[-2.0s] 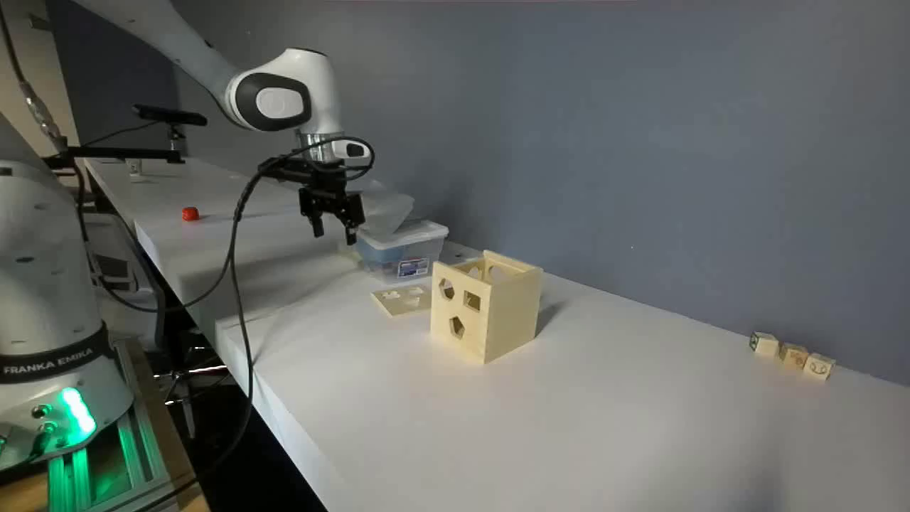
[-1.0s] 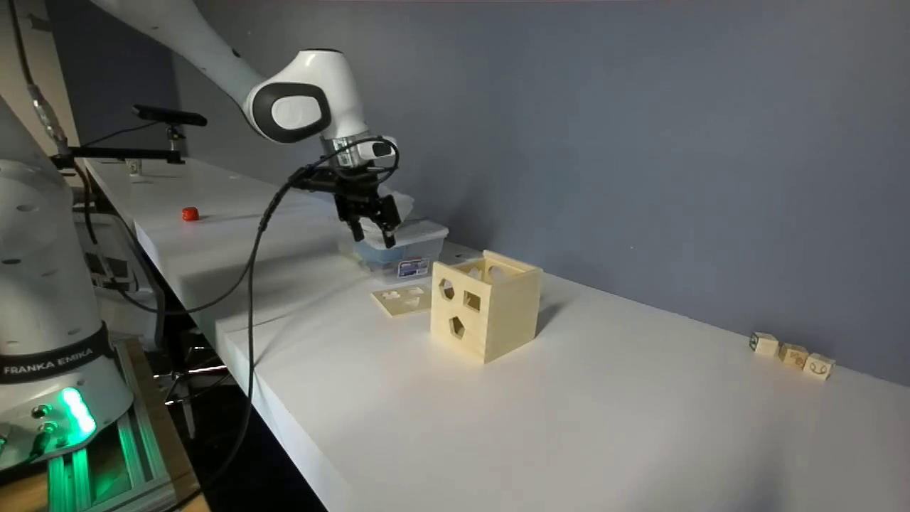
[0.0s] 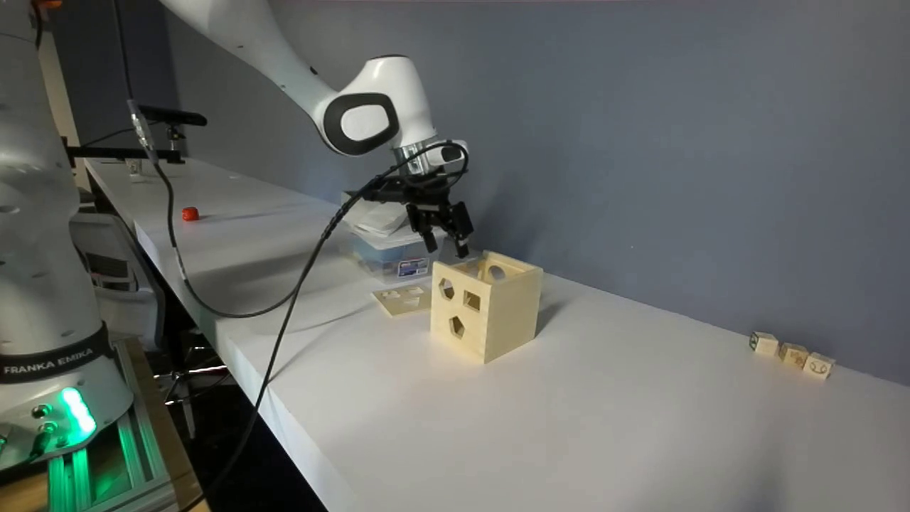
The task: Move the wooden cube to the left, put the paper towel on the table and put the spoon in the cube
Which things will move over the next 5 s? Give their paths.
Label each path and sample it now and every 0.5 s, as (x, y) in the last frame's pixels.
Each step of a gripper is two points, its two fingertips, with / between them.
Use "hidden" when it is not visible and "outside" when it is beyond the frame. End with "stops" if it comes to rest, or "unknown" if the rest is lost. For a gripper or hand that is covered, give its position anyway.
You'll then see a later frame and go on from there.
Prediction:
wooden shape-sorter cube: (486, 304) (485, 304) (483, 299) (477, 287) (472, 244) (461, 241) (452, 258) (446, 271) stops
gripper: (463, 256)/(435, 251) (472, 270)/(448, 263) (465, 273)/(457, 269) (460, 263)/(457, 262) (460, 215)/(457, 214) (449, 208)/(447, 206) (443, 232)/(442, 231) (440, 240)/(438, 238) (444, 236)/(435, 230) (424, 207)/(403, 203) (390, 181)/(365, 183)

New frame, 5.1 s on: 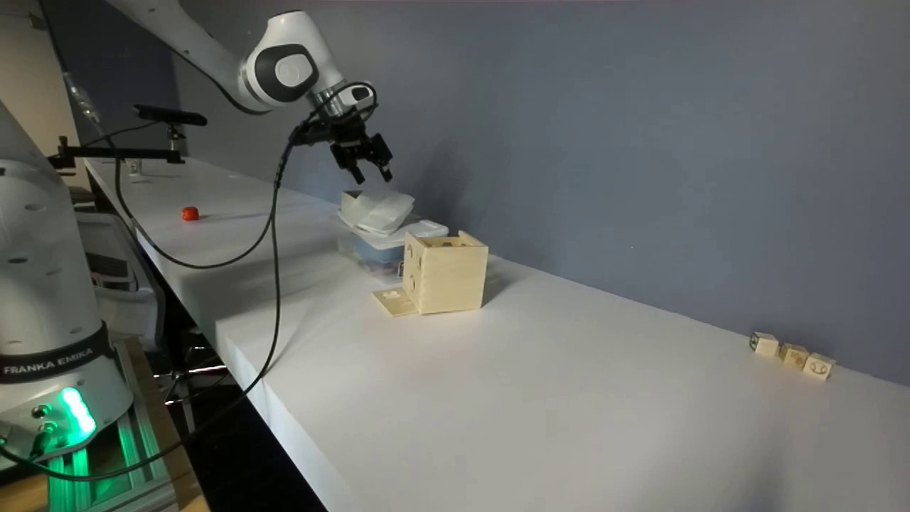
white paper towel: (378, 212) (378, 212) (378, 212) (378, 212) (380, 212) (381, 212) (381, 206) (352, 181) (307, 179) (287, 205) (285, 238)
gripper: (389, 180)/(363, 182) (388, 173)/(364, 175) (383, 169)/(360, 173) (386, 176)/(364, 181) (390, 193)/(371, 198) (391, 196)/(384, 198) (386, 189)/(386, 189) (351, 164)/(350, 164) (303, 148)/(303, 148) (281, 163)/(280, 163) (307, 182)/(292, 182)

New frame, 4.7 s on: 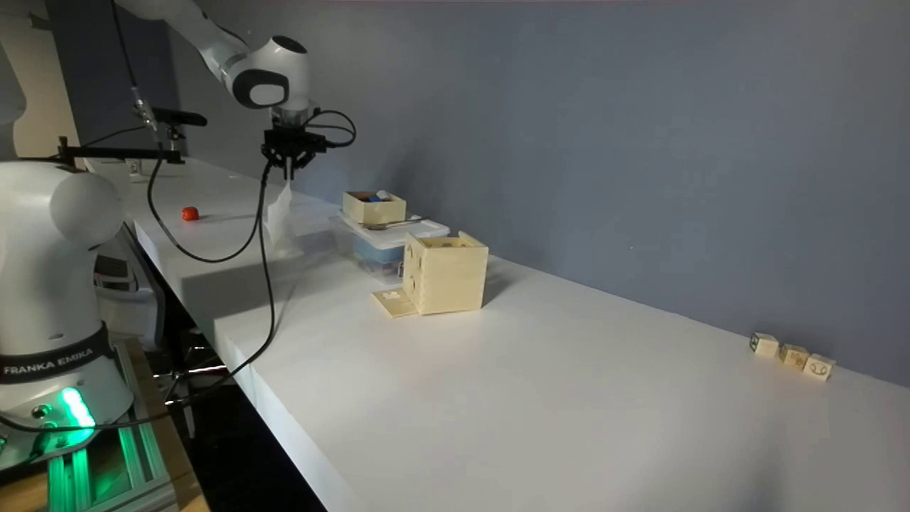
white paper towel: (282, 222) (288, 253) stops
gripper: (292, 178)/(287, 177) (319, 173)/(296, 174) (361, 159)/(330, 159) (387, 185)/(360, 179) (389, 192)/(363, 183) (398, 216)/(380, 202) (405, 219)/(390, 206) (408, 222)/(393, 210) (408, 226)/(393, 215) (407, 231)/(393, 219) (410, 232)/(397, 222)

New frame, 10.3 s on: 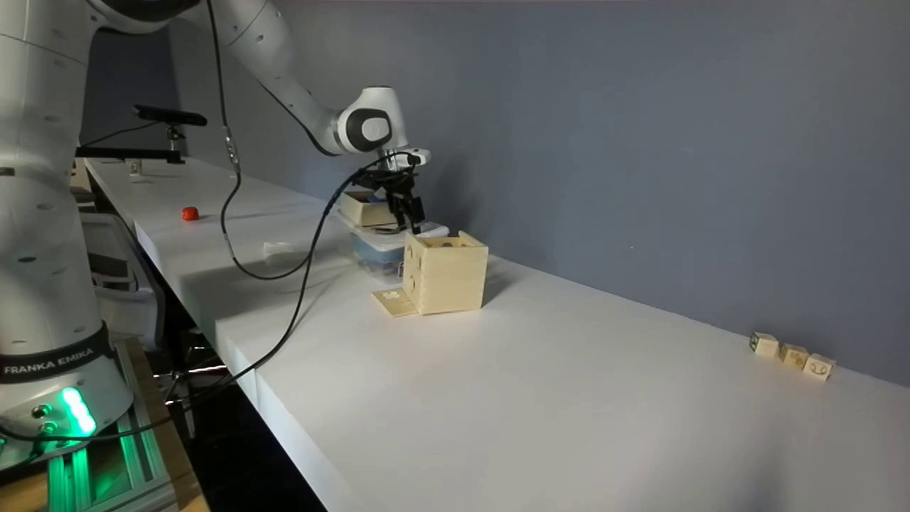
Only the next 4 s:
metal spoon: (402, 229) (407, 228) (409, 220) (433, 197) (465, 199) (475, 199) (469, 212) (463, 224) (459, 232)
gripper: (417, 235)/(403, 229) (416, 231)/(410, 229) (417, 219)/(415, 219) (434, 198)/(433, 197) (468, 206)/(467, 204) (479, 197)/(478, 196) (465, 204)/(465, 204) (459, 232)/(459, 231) (455, 242)/(455, 241)

